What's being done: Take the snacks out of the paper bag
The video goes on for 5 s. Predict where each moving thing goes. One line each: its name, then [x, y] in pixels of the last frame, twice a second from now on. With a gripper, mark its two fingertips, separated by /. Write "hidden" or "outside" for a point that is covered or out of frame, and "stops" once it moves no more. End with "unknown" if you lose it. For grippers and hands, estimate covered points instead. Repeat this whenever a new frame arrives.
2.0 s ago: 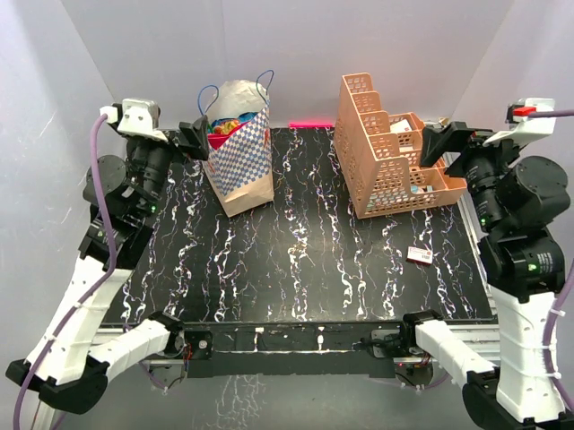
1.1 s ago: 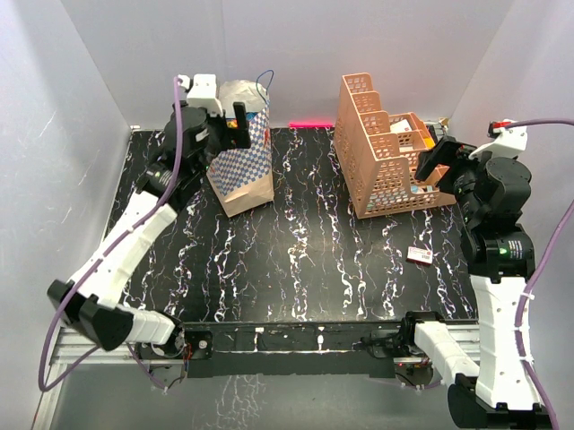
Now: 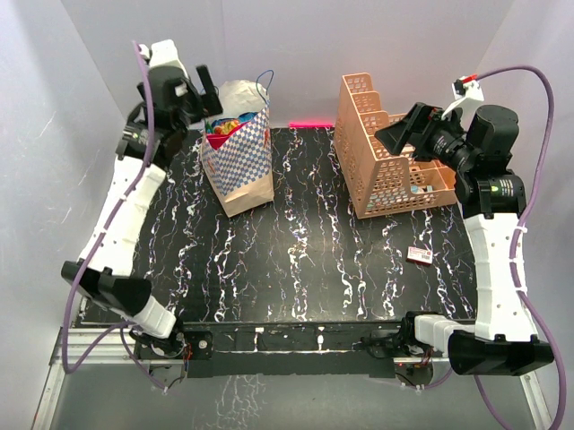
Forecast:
blue checkered paper bag: [239, 150] [239, 150] [239, 150] [239, 151] [240, 156] [237, 170] [231, 183] [229, 187] [229, 187] [228, 192] [212, 188]
red REAL crisps bag: [231, 156] [231, 156] [231, 156] [234, 156] [243, 159] [240, 174] [235, 188] [233, 191] [238, 196] [233, 215] hidden
green and yellow Fox's candy packet: [210, 131] [210, 131] [210, 131] [211, 132] [214, 144] [206, 167] [200, 182] [198, 186] [205, 188] [217, 183] [216, 176]
blue fruit candy bag: [234, 128] [234, 128] [234, 128] [235, 129] [236, 135] [226, 152] [220, 165] [218, 168] [226, 174] [249, 182] [242, 180]
blue M&M's packet: hidden hidden hidden hidden hidden hidden hidden hidden [230, 187] [242, 197] hidden
robot's left gripper: [175, 106]/[210, 96] [175, 113]/[208, 103] [193, 104]/[213, 97] [213, 103]/[213, 103] [201, 127]/[201, 127] [195, 156]/[195, 156] [176, 180]/[176, 180] [175, 180]/[175, 180] [179, 167]/[179, 167] [165, 141]/[165, 141] [151, 108]/[151, 108]
robot's right gripper: [378, 132]/[406, 135] [357, 131]/[382, 130] [345, 133]/[370, 130] [319, 144]/[342, 139] [275, 163]/[300, 157] [268, 131]/[296, 129] [234, 119]/[260, 118] [229, 107]/[237, 107] [260, 121]/[261, 121] [274, 151]/[275, 151] [238, 153]/[238, 153]

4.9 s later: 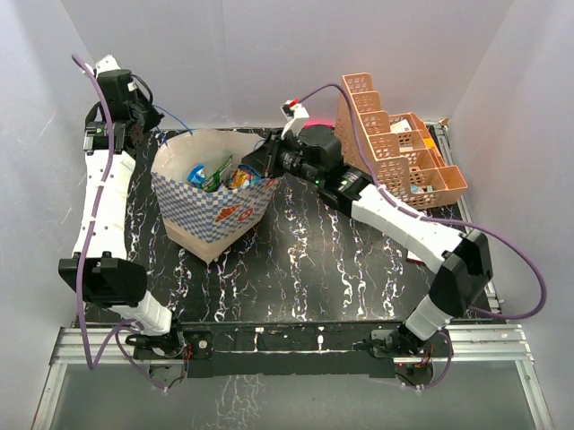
blue checkered paper bag: [213, 189] [210, 187] [207, 184] [206, 183] [213, 187] [222, 192] [227, 193] [226, 192] [216, 177] [210, 169] [216, 174]
red REAL crisps bag: hidden hidden hidden [183, 192] [190, 201] [206, 212] [220, 219] [220, 217] hidden [185, 177] [192, 184]
green and yellow Fox's candy packet: [216, 176] [214, 173] [213, 170] [213, 168] [213, 173] [213, 177] [213, 179] [213, 176] [218, 164] [221, 157] [227, 158]
blue M&M's packet: hidden hidden hidden [221, 194] [226, 197] [229, 200] [231, 200] [230, 197] [225, 185] [223, 181] [229, 188]
robot's left gripper: [151, 113]/[151, 113] [145, 94]/[145, 94] [167, 104]/[167, 104] [190, 125]/[190, 125] [201, 131]/[201, 131] [199, 124]/[199, 124] [195, 124]/[195, 124] [192, 120]/[192, 120] [185, 80]/[185, 80] [183, 78]/[183, 78] [195, 111]/[195, 111]
robot's right gripper: [244, 156]/[245, 156] [212, 142]/[212, 142] [214, 195]/[216, 195] [247, 209]/[252, 208] [278, 221]/[293, 216] [265, 175]/[299, 168] [299, 174]/[331, 182] [288, 174]/[298, 180] [265, 157]/[265, 158] [230, 155]/[231, 155] [240, 223]/[241, 223]

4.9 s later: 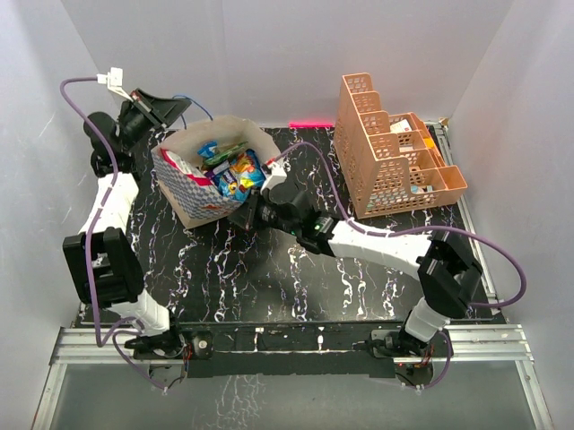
blue checkered paper bag: [213, 170] [230, 195] [231, 193] [231, 192] [231, 192] [231, 191] [231, 190] [224, 186] [215, 181] stops
red REAL crisps bag: [188, 180] [213, 208] [210, 204] [208, 201] [206, 200] [205, 199] [205, 197] [205, 187] [207, 173] [234, 136] [286, 124]
green and yellow Fox's candy packet: [225, 155] [235, 172] [233, 171] [231, 170] [232, 170] [234, 170] [234, 169] [233, 168] hidden [221, 164] [221, 164]
blue fruit candy bag: [245, 173] [253, 194] [251, 192] [250, 191] [250, 190] [251, 188] [251, 186] [251, 185] [248, 180] stops
blue M&M's packet: [228, 185] [238, 201] [236, 199] hidden hidden hidden hidden hidden hidden [228, 188] [228, 188]
robot's left gripper: [190, 98]/[190, 98] [225, 140]/[225, 140] [227, 148]/[227, 148] [226, 146]/[226, 146] [226, 147]/[226, 147] [226, 146]/[226, 146] [225, 146]/[225, 146] [211, 130]/[211, 130] [187, 123]/[187, 123] [178, 117]/[178, 117] [176, 117]/[176, 117]
robot's right gripper: [229, 213]/[229, 213] [254, 227]/[257, 227] [288, 236]/[315, 229] [243, 185]/[268, 171] [206, 210]/[221, 192] [196, 214]/[209, 195] [196, 197]/[205, 188] [201, 187]/[201, 187] [198, 137]/[199, 137] [222, 108]/[223, 108] [268, 68]/[268, 67]

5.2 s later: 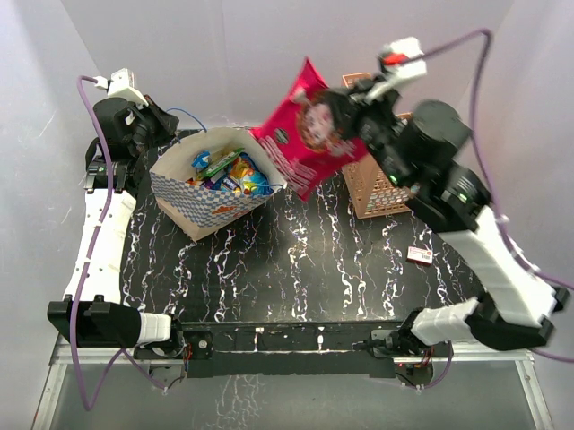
blue checkered paper bag: [215, 181] [215, 181] [216, 181] [218, 181] [220, 182] [234, 193] [237, 196] [236, 198] [236, 206] [237, 215] [237, 215]
red REAL crisps bag: [309, 129] [368, 226] [313, 259] [329, 272] [338, 273] stops
green and yellow Fox's candy packet: [221, 164] [221, 164] [221, 164] [221, 164] [223, 165] [232, 172] [235, 174] [234, 175] [237, 184] [241, 193] [241, 193]
blue fruit candy bag: [248, 177] [248, 177] [249, 177] [249, 177] [251, 180] [254, 192] [256, 192] [251, 194] [251, 201] [252, 209] [252, 210]
blue M&M's packet: [228, 188] [228, 188] [228, 188] [229, 188] [230, 190] [232, 200] [233, 201] [232, 204] hidden hidden hidden
robot's left gripper: [176, 117]/[176, 117] [180, 118]/[180, 118] [181, 122]/[181, 122] [188, 123]/[188, 123] [196, 126]/[196, 126] [211, 134]/[211, 134] [226, 162]/[226, 162] [224, 149]/[224, 149] [229, 136]/[229, 136] [235, 163]/[235, 163] [236, 164]/[236, 164]
robot's right gripper: [332, 90]/[333, 90] [360, 206]/[361, 206] [329, 230]/[329, 231] [366, 251]/[367, 251] [377, 252]/[380, 254] [366, 225]/[390, 236] [307, 209]/[325, 203] [255, 199]/[267, 195] [208, 248]/[218, 243] [234, 243]/[249, 235] [241, 225]/[261, 211]

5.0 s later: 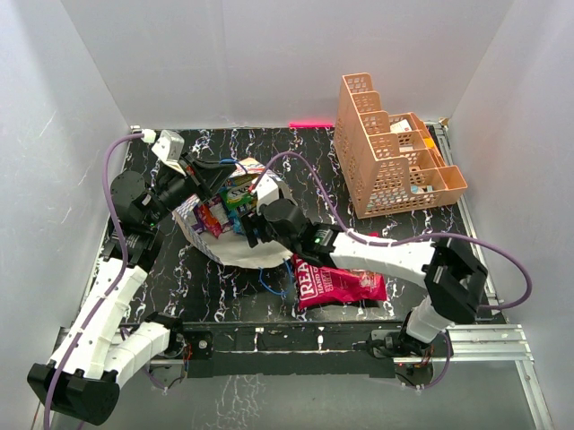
green and yellow Fox's candy packet: [241, 193] [245, 193] [244, 193] [244, 197] [240, 213] [271, 213] hidden [332, 182] hidden [321, 206] [320, 213]
robot's left gripper: [236, 164]/[236, 164] [236, 164]/[236, 164] [237, 165]/[237, 165] [233, 163]/[233, 163] [227, 156]/[227, 156] [226, 154]/[226, 154] [223, 151]/[223, 151] [221, 152]/[221, 152] [219, 155]/[219, 155] stops
robot's right gripper: [243, 225]/[263, 211] [238, 228]/[248, 205] [235, 212]/[235, 193] [235, 194]/[235, 193] [239, 191]/[239, 190] [283, 199]/[284, 198] [322, 201]/[322, 200] [330, 174]/[331, 174] [315, 166]/[315, 165] [320, 215]/[320, 213] [321, 222]/[322, 208]

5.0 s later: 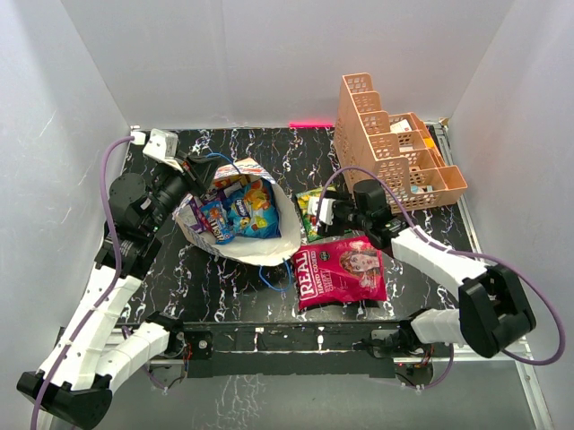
blue fruit candy bag: [253, 210] [253, 210] [253, 210] [252, 210] [251, 210] [251, 209] [250, 207] [248, 206] [243, 209] [228, 218] [231, 227]
blue M&M's packet: [217, 221] [217, 221] [217, 221] [217, 221] [217, 221] [217, 222] [219, 223] [219, 221] [214, 220] [201, 223] hidden
robot's left gripper: [220, 157]/[220, 157] [218, 170]/[218, 170] [224, 170]/[224, 170] [220, 168]/[220, 168] [220, 165]/[220, 165] [220, 165]/[220, 165] [223, 166]/[223, 166] [223, 166]/[223, 166] [224, 168]/[224, 168] [228, 173]/[228, 173] [229, 180]/[229, 180]
robot's right gripper: [319, 219]/[323, 199] [316, 235]/[327, 205] [303, 229]/[317, 197] [264, 225]/[283, 200] [243, 230]/[270, 223] [246, 226]/[277, 222] [249, 215]/[278, 220] [257, 213]/[280, 218] [236, 213]/[249, 211] [230, 215]/[252, 212] [236, 217]/[262, 216]

